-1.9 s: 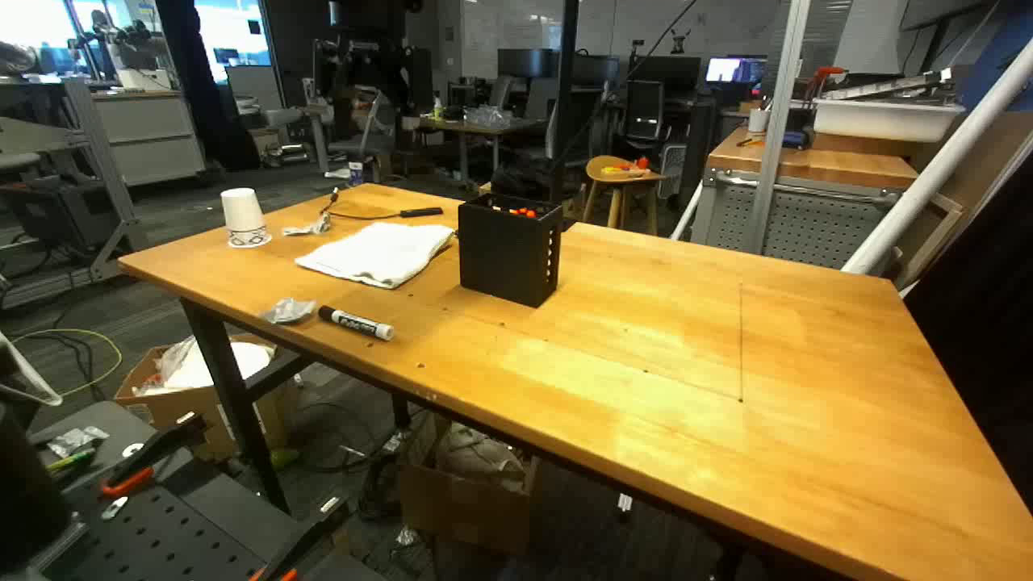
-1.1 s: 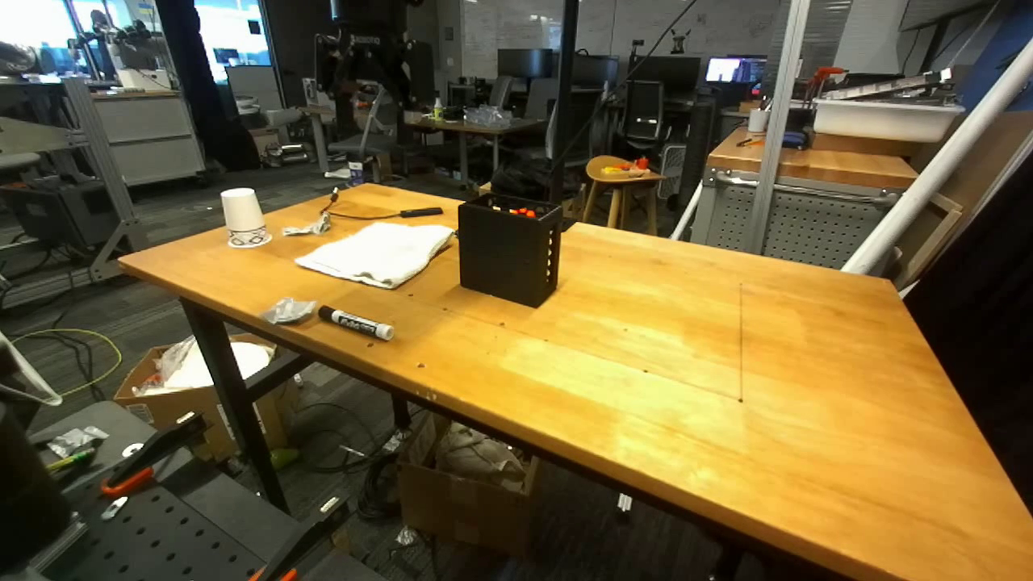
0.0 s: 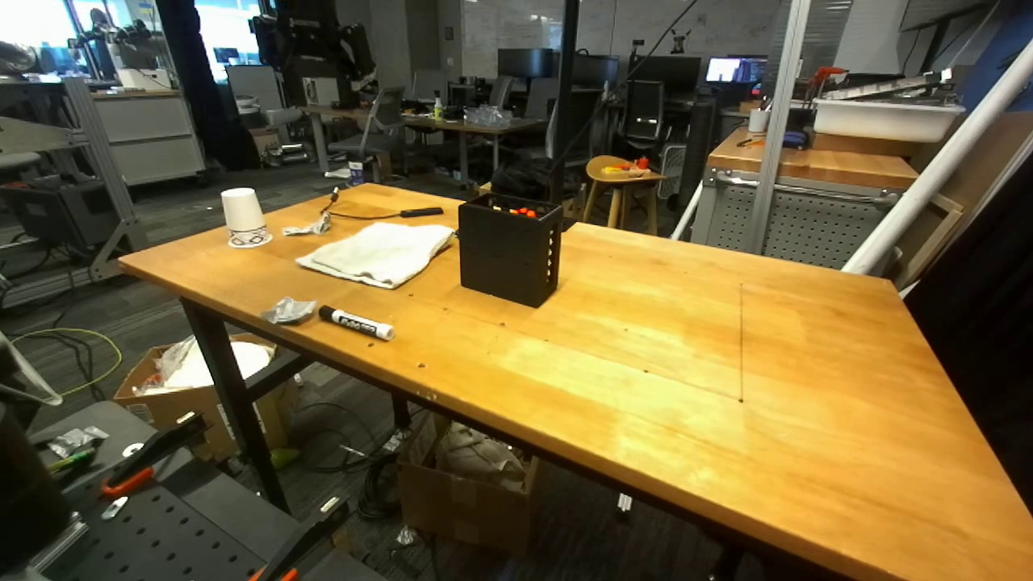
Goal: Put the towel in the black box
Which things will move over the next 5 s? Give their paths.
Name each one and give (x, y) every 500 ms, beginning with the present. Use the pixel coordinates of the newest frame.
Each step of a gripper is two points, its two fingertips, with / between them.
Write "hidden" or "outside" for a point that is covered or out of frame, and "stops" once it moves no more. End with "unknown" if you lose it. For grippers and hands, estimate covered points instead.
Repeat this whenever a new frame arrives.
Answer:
white towel: (378, 253) (378, 253) (378, 253) (378, 256) (379, 258) (394, 247) (452, 182) (492, 190) (533, 197) (523, 194) (505, 195)
gripper: (355, 108)/(300, 101) (381, 163)/(331, 159) (416, 225)/(368, 227) (422, 252)/(374, 255) (408, 260)/(383, 261) (408, 238)/(403, 238) (454, 167)/(449, 166) (520, 144)/(514, 144) (553, 198)/(547, 198) (549, 199)/(543, 199) (506, 182)/(500, 182)

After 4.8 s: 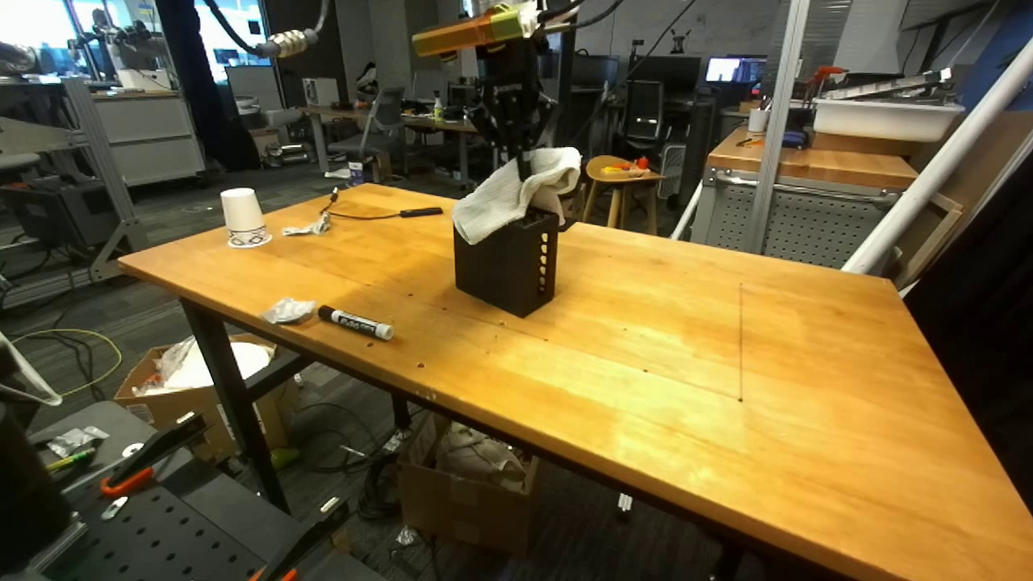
white towel: (516, 192) (487, 201) (477, 204) (474, 208) (472, 212) (472, 212) (471, 209) (469, 207) (469, 205) (470, 208) (473, 221)
black box: (505, 258) (497, 257) (491, 257) (488, 258) (488, 257) (488, 256) stops
gripper: (526, 182)/(520, 182) (480, 196)/(474, 196) (466, 222)/(461, 221) (469, 225)/(464, 225) (465, 238)/(459, 237) (472, 239)/(457, 234) (492, 220)/(449, 207) (482, 195)/(466, 191) (476, 183)/(474, 183) (482, 204)/(480, 204) (486, 260)/(484, 260)

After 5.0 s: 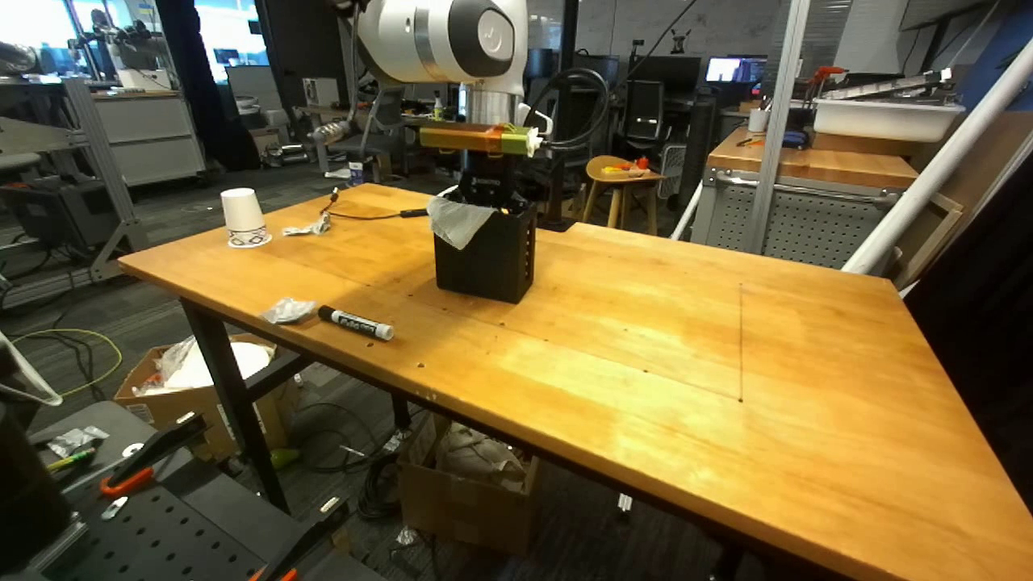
white towel: (473, 221) (472, 219) (471, 217) (471, 215) (471, 215) (471, 215) (471, 214) (476, 212) (487, 206) stops
gripper: (486, 260)/(484, 260) (488, 262)/(486, 261) (510, 224)/(478, 220) (506, 166)/(452, 160) (479, 160)/(427, 157) (494, 187)/(447, 189) (487, 200)/(468, 202) (485, 194)/(481, 194) (512, 182)/(509, 183) (519, 190)/(515, 190) (504, 211)/(500, 211)

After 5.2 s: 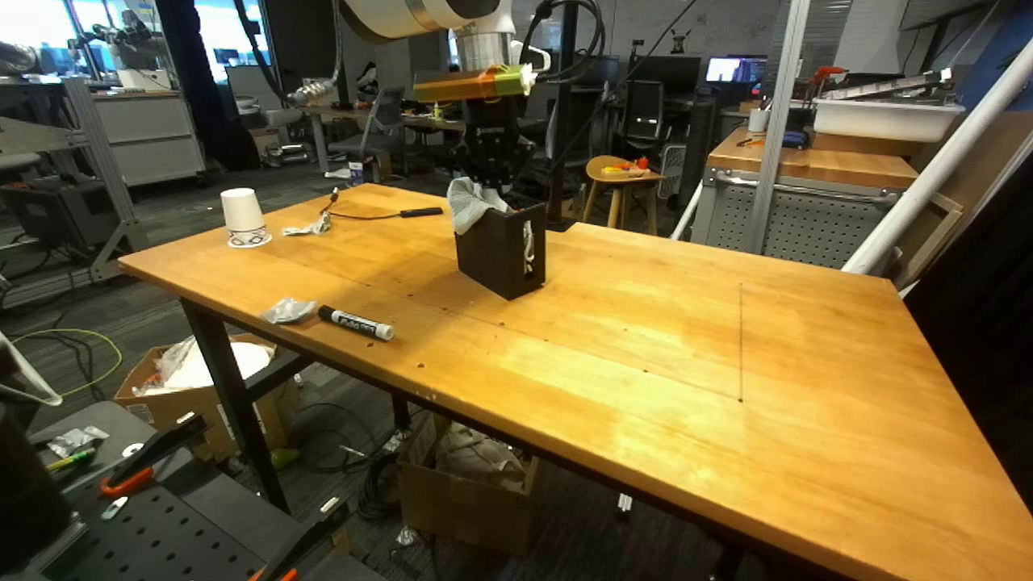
white towel: (487, 216) (485, 220) (483, 225) (475, 228) (463, 229) stops
black box: (500, 245) (497, 245) (494, 245) (485, 247) (470, 249) stops
gripper: (503, 212)/(500, 212) (505, 218)/(502, 218) (503, 239)/(499, 239) (491, 248)/(488, 248) (478, 257)/(474, 256) (477, 254)/(474, 254) (498, 223)/(477, 222) (526, 189)/(479, 189) (523, 174)/(496, 174) (496, 184)/(496, 184) (476, 214)/(475, 214)

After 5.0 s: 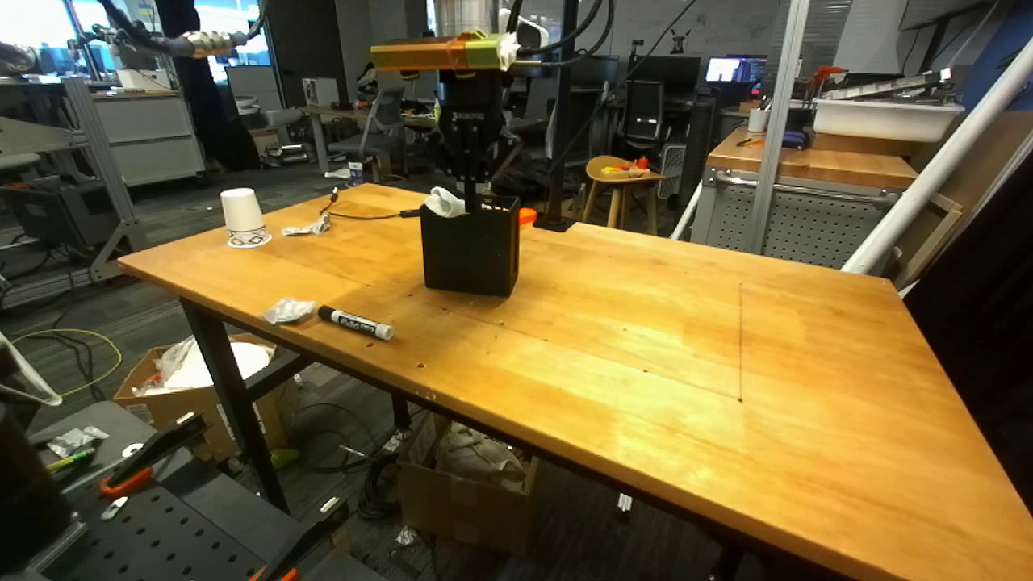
gripper: (476, 214)/(475, 214) (451, 231)/(450, 231) (446, 223)/(445, 223) (450, 215)/(449, 214) (449, 210)/(448, 210) (450, 199)/(449, 199) (451, 191)/(450, 191) (453, 198)/(453, 198) (463, 204)/(462, 204) (476, 225)/(475, 225) (471, 228)/(470, 228)

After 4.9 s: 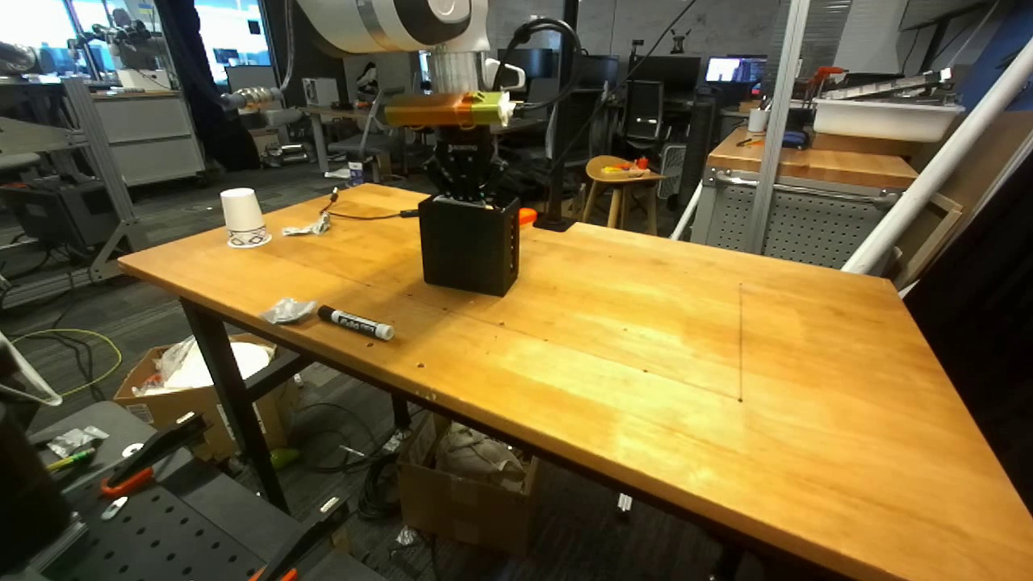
white towel: (468, 234) (468, 237) (468, 241) (468, 244) (468, 244) (469, 244) (476, 244) (489, 245) (496, 243) (500, 240) (502, 237)
black box: (470, 244) (469, 244) (469, 245) (468, 245) (468, 245) (469, 245) (476, 246) (489, 248) (495, 249) stops
gripper: (472, 226)/(471, 226) (469, 231)/(468, 231) (470, 232)/(469, 232) (477, 249)/(476, 249) (479, 250)/(478, 250) (476, 252)/(475, 252) (486, 251)/(485, 251) (503, 253)/(502, 253) (517, 245)/(497, 243) (535, 224)/(487, 222) (534, 215)/(496, 214)

